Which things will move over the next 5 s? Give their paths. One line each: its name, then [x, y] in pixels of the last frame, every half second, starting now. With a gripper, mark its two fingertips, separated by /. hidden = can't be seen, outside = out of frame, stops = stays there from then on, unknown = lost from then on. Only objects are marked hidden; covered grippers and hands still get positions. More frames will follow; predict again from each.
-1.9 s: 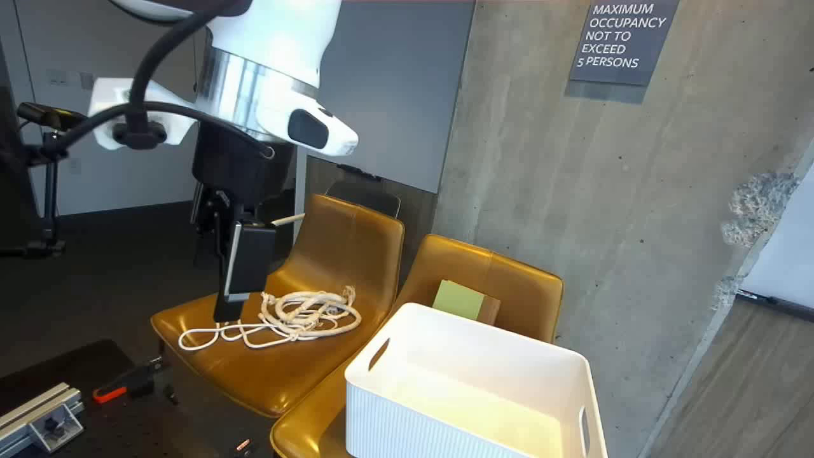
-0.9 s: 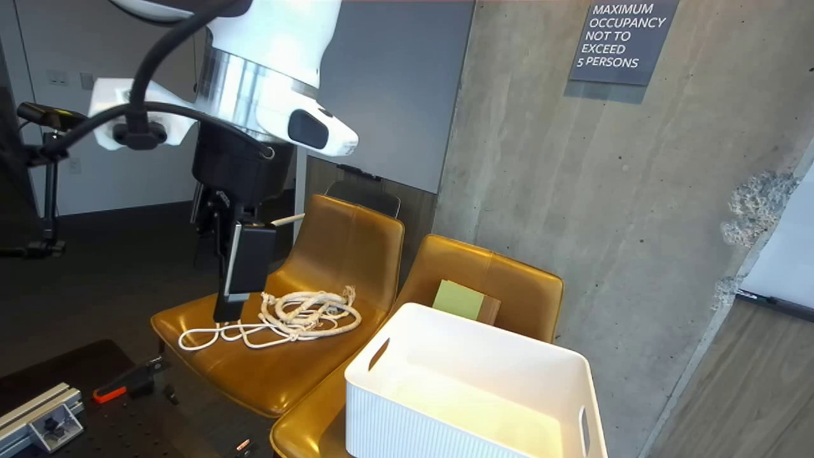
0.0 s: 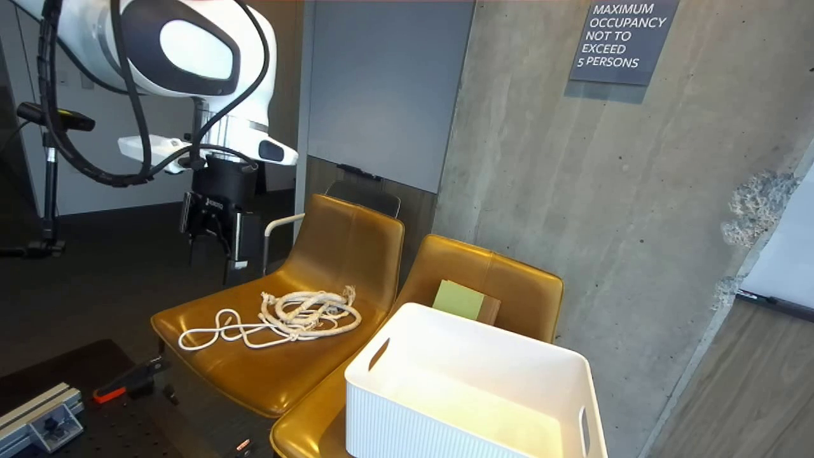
gripper: [233, 284]/[202, 265] [266, 235]/[236, 225] [305, 225]/[278, 213] [311, 257]/[286, 245] [312, 258]/[286, 245] [328, 271]/[303, 258] [334, 290]/[311, 277] [343, 299]/[326, 289] [347, 299]/[343, 296] [346, 308]/[342, 306] [339, 307]/[337, 306]

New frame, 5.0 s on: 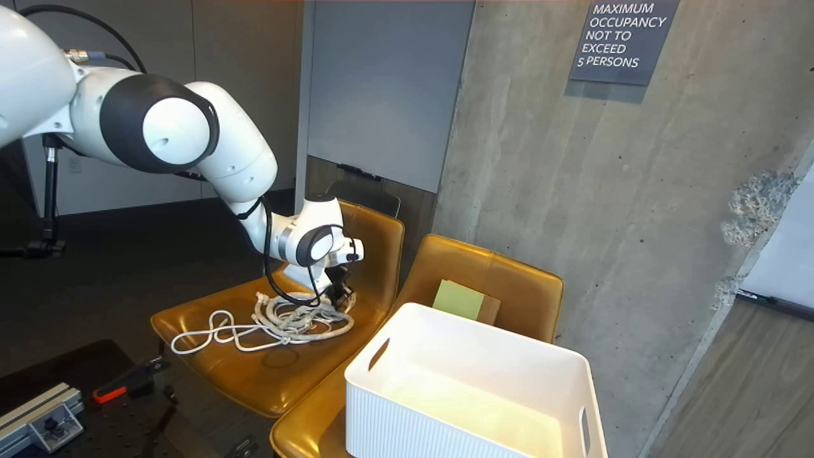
thick twisted white rope: [303, 308] [309, 294] [348, 251] [416, 197] [477, 194] [471, 241] [448, 294] [430, 345] [412, 395] [410, 402] [410, 402]
gripper: [339, 307]/[337, 306] [343, 266]/[341, 265] [379, 205]/[377, 205] [439, 135]/[437, 134] [512, 93]/[509, 93] [508, 160]/[505, 159] [480, 209]/[464, 204] [355, 253]/[328, 240] [300, 260]/[270, 249] [302, 255]/[274, 241] [320, 272]/[296, 258]

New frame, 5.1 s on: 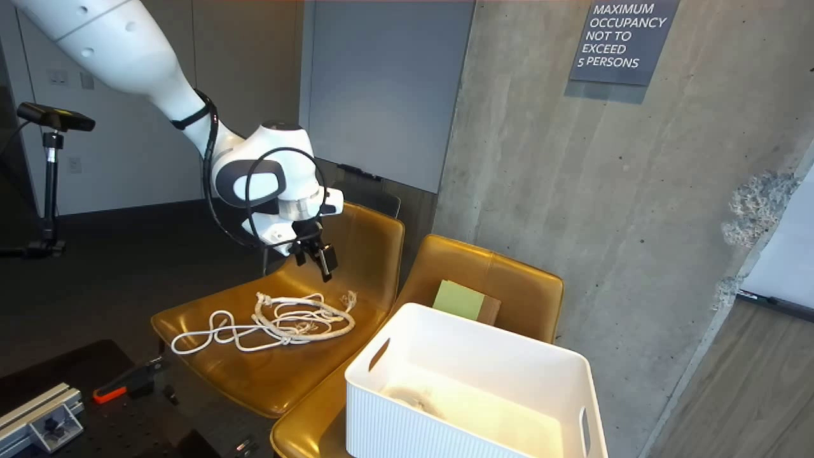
thick white rope with frayed end: [304, 319] [304, 319] [304, 319] [302, 319] [300, 318] [300, 318] [300, 318] [302, 318] [307, 319] [298, 311] [302, 282]
gripper: [327, 277]/[303, 263] [367, 317]/[345, 306] [384, 338]/[363, 325] [378, 326]/[356, 317] [347, 290]/[324, 284] [360, 289]/[336, 285] [361, 320]/[337, 314] [357, 335]/[339, 330] [357, 336]/[352, 335] [337, 312]/[335, 312] [327, 255]/[324, 255]

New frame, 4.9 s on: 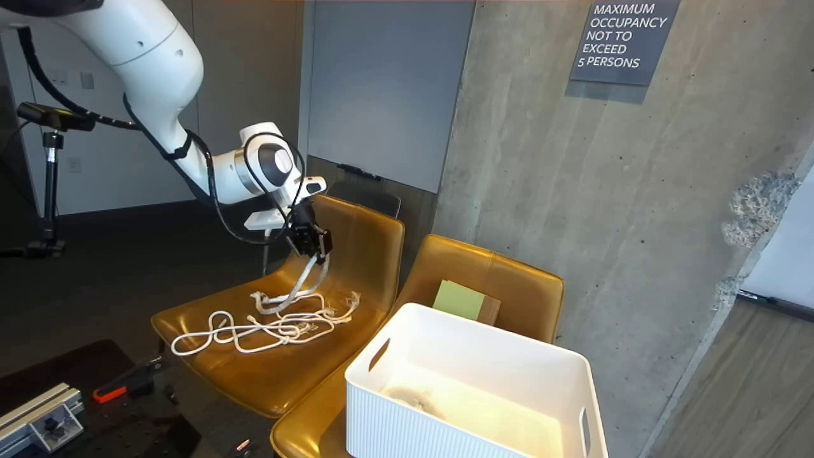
thick white rope with frayed end: [294, 286] [352, 255] [424, 239] [461, 273] [471, 336] [480, 399] [483, 420] stops
gripper: [325, 262]/[323, 262] [362, 205]/[359, 205] [437, 163]/[434, 163] [484, 215]/[481, 214] [490, 287]/[485, 284] [458, 318]/[437, 301] [358, 317]/[331, 299] [311, 332]/[282, 317] [294, 349]/[265, 335] [293, 354]/[264, 343] [294, 346]/[272, 341]

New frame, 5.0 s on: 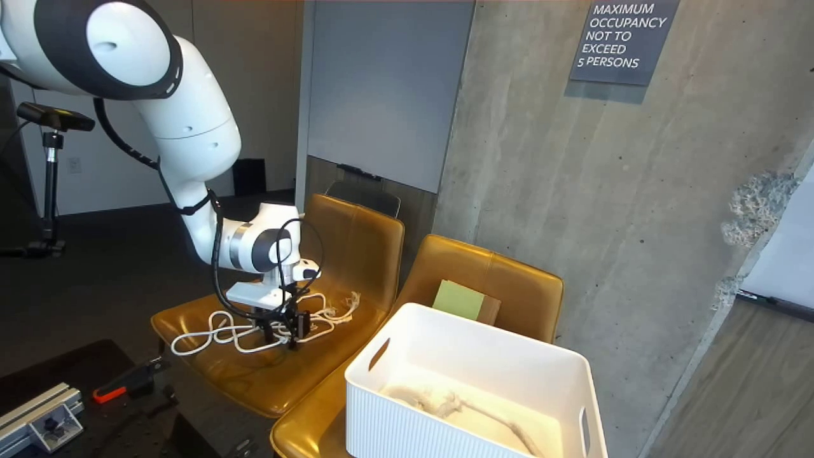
long thin white rope: [242, 333] [242, 335] [248, 332] [282, 313] [354, 273] [383, 234] [421, 177] [436, 151] [451, 149] [497, 196] [493, 274]
gripper: [294, 346]/[272, 341] [294, 345]/[289, 344] [309, 333]/[307, 333] [335, 262]/[333, 261] [372, 188]/[370, 188] [417, 95]/[415, 95] outside outside outside [560, 21]/[555, 21] [563, 135]/[559, 134]

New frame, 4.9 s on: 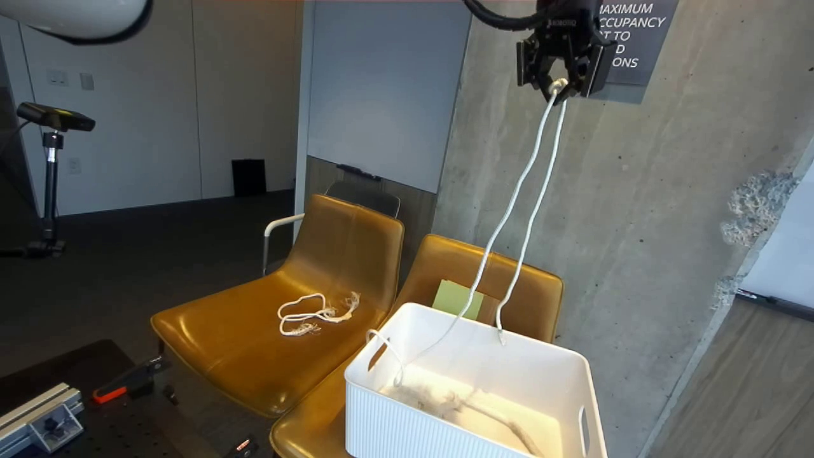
long thin white rope: [493, 261] [491, 312] [460, 370] [448, 393] stops
gripper: [559, 114]/[555, 113] [568, 167]/[564, 166] [532, 231]/[515, 225] [507, 284]/[468, 268] [471, 304]/[426, 295] [425, 304]/[380, 302] [396, 305]/[354, 313] [391, 313]/[350, 325] [390, 325]/[351, 337] [390, 327]/[364, 336] [390, 326]/[371, 332]

